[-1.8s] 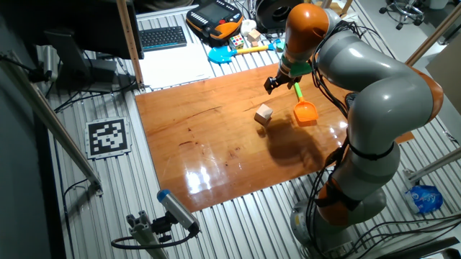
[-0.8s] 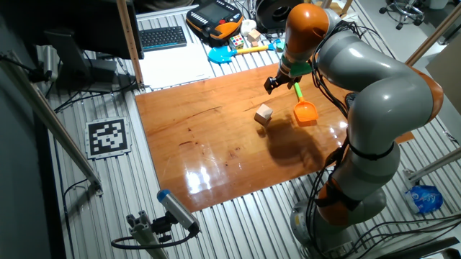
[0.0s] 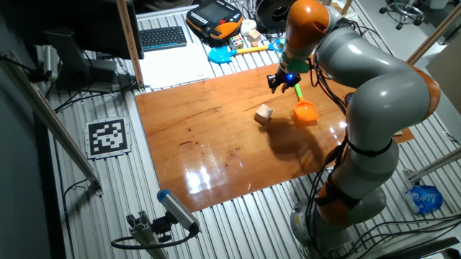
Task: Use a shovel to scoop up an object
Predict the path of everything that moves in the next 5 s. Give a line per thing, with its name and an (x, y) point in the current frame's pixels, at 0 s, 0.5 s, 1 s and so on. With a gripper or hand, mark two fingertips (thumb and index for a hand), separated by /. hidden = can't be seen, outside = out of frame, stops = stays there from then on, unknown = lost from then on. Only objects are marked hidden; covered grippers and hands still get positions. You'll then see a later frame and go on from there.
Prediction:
gripper: (273, 93)/(282, 93) (278, 93)/(280, 93) (283, 93)/(283, 93) (288, 94)/(288, 94) (289, 94)/(289, 94) (289, 94)/(289, 94) (289, 94)/(289, 94) (290, 93)/(290, 93) (295, 89)/(295, 89) (302, 84)/(302, 84) (308, 82)/(310, 82)

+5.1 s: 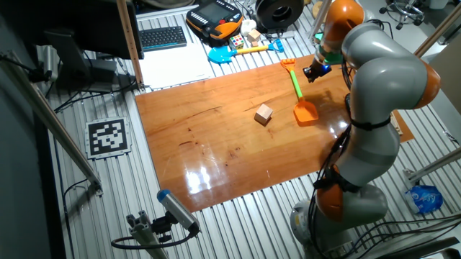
gripper: (309, 82)/(310, 82) (309, 83)/(309, 83) (308, 83)/(310, 83) (308, 83)/(310, 82) (305, 80)/(307, 80) (302, 78)/(303, 78) (299, 80)/(301, 80) (298, 82)/(300, 82) (295, 83)/(301, 83) (294, 85)/(300, 85) (294, 87)/(299, 87)

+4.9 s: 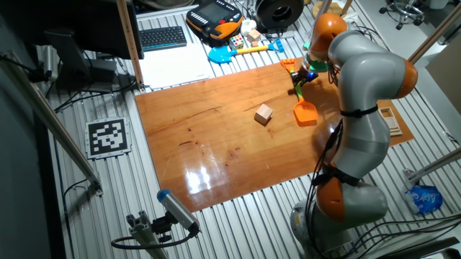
human hand: outside outside outside outside outside outside outside outside outside (144, 11)/(140, 17) (243, 20)/(236, 27)

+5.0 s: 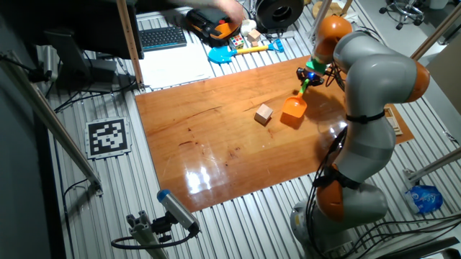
blue toy shovel with yellow shaft: (243, 52) (244, 51) (246, 45) (236, 33) (177, 28) (183, 32) (193, 39) (197, 42) stops
human hand: (243, 20)/(236, 27) (257, 39)/(250, 44) (263, 39)/(256, 44) (243, 16)/(237, 23) (178, 14)/(173, 22) (174, 19)/(173, 28) (181, 15)/(179, 22) (173, 12)/(169, 17) (166, 11)/(161, 16) stops
gripper: (301, 86)/(304, 88) (304, 86)/(307, 88) (305, 86)/(308, 87) (307, 84)/(310, 86) (305, 82)/(308, 84) (305, 82)/(308, 84) (305, 82)/(308, 84) (306, 82)/(309, 84) (306, 84)/(309, 86) (308, 85)/(310, 88) (311, 85)/(313, 87)

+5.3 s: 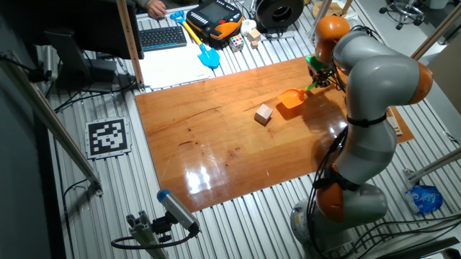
orange toy shovel with green shaft: (307, 89) (308, 89) (308, 89) (308, 89) (308, 90) (307, 91) (303, 94) (300, 97) (298, 98) stops
gripper: (312, 85)/(314, 87) (312, 84)/(315, 87) (312, 84)/(314, 87) (312, 84)/(314, 87) (312, 84)/(315, 87) (312, 85)/(314, 88) (309, 88)/(311, 91) (305, 90)/(307, 93) stops

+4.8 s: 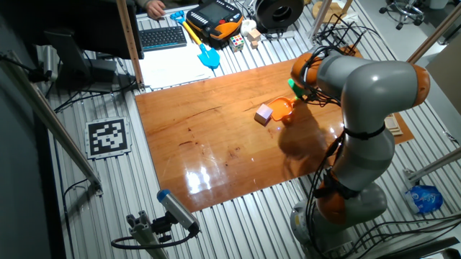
human hand: (165, 12)/(161, 17) (168, 11)/(164, 17) (179, 14)/(173, 20) (181, 16)/(176, 21) (178, 11)/(176, 19) (174, 11)/(172, 20) (173, 12)/(172, 21) (175, 13)/(172, 22) stops

